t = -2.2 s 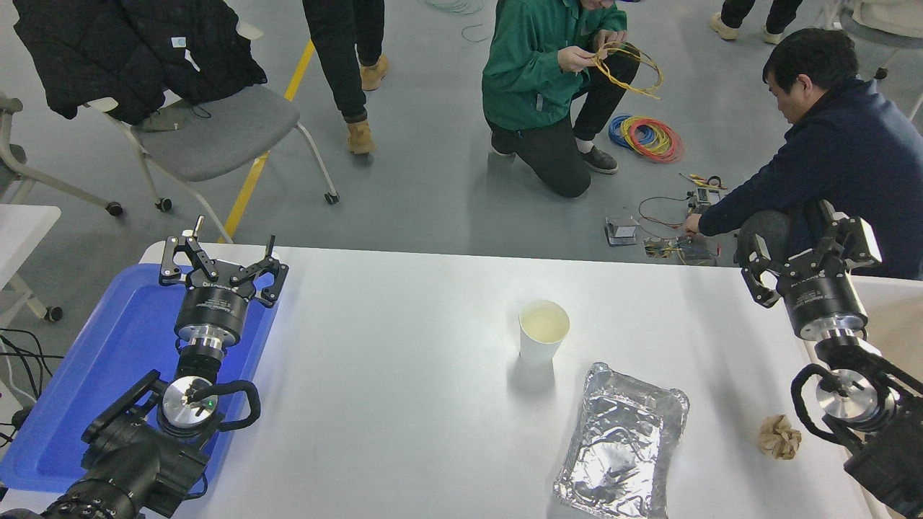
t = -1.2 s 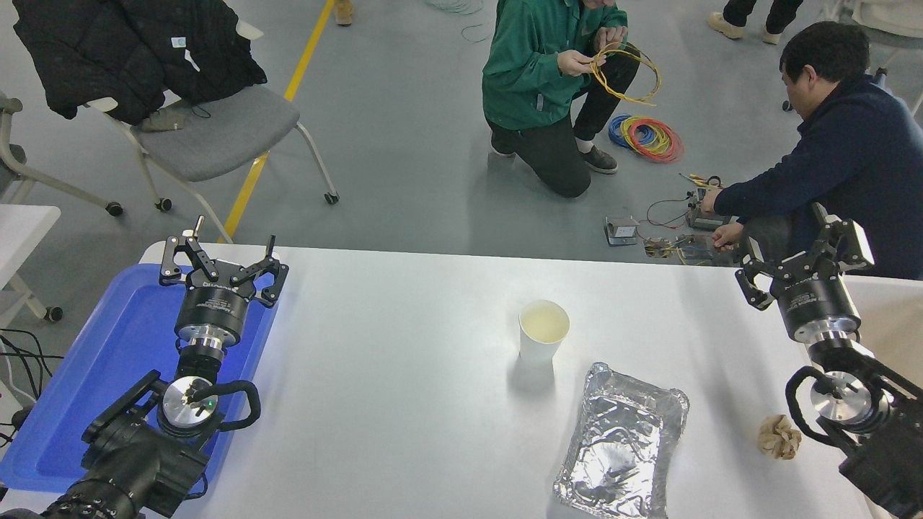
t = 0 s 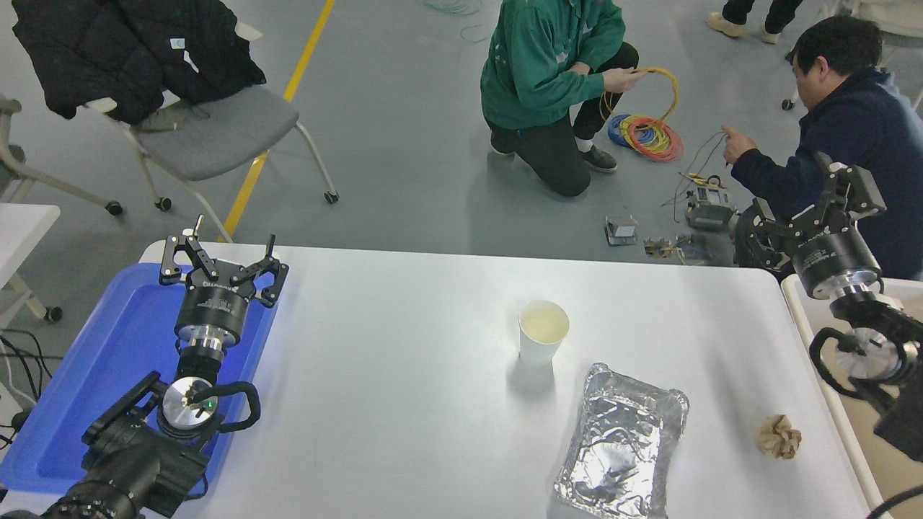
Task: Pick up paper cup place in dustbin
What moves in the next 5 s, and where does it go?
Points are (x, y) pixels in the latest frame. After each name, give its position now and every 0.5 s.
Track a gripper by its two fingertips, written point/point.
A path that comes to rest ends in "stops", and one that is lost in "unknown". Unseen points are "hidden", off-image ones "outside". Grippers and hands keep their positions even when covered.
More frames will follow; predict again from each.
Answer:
robot's right gripper: (816, 157)/(759, 198) (679, 115)/(682, 167) (635, 163)/(688, 189) (615, 176)/(682, 178) (587, 192)/(659, 188) (589, 220)/(663, 215) (578, 243)/(649, 241) (554, 273)/(616, 277) (542, 308)/(597, 317) (555, 322)/(606, 334) (572, 325)/(594, 329)

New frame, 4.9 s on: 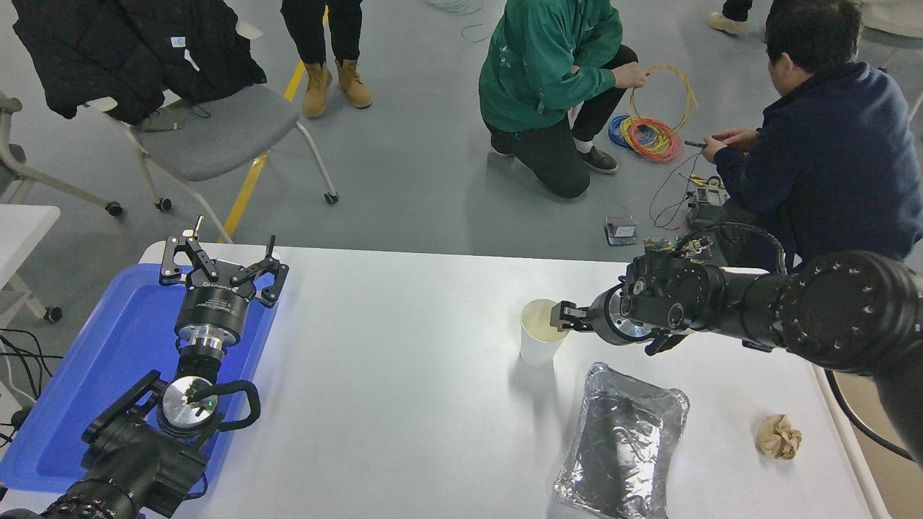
white paper cup: (542, 332) (556, 329) (557, 321) (550, 282) (557, 217) (582, 157) (652, 129) (793, 133) hidden hidden hidden
robot's right gripper: (572, 325)/(597, 330) (581, 327)/(581, 327) (580, 323)/(580, 323) (561, 293)/(561, 293) (583, 192)/(583, 192) (610, 141)/(610, 141) (669, 123)/(669, 123) (838, 131)/(838, 131) outside outside outside

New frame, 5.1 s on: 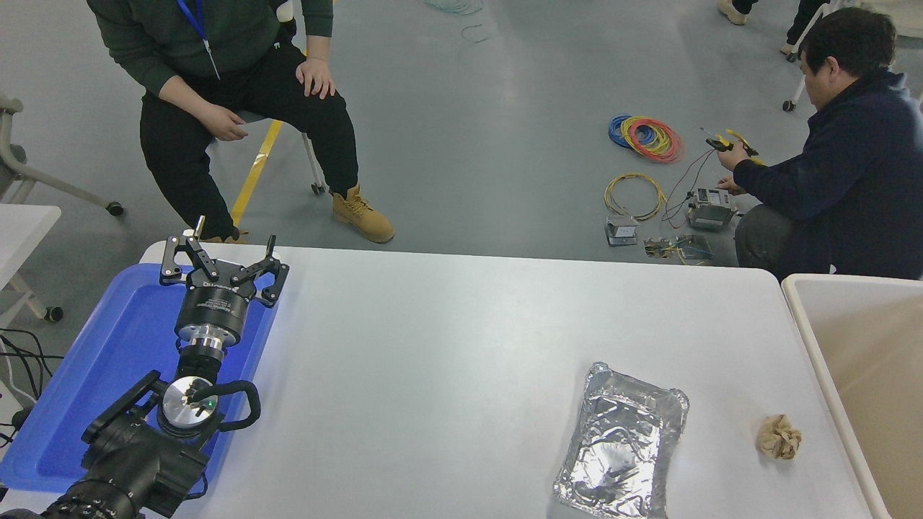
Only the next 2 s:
robot's right gripper: outside outside outside (917, 166)/outside (728, 104)/(796, 118)

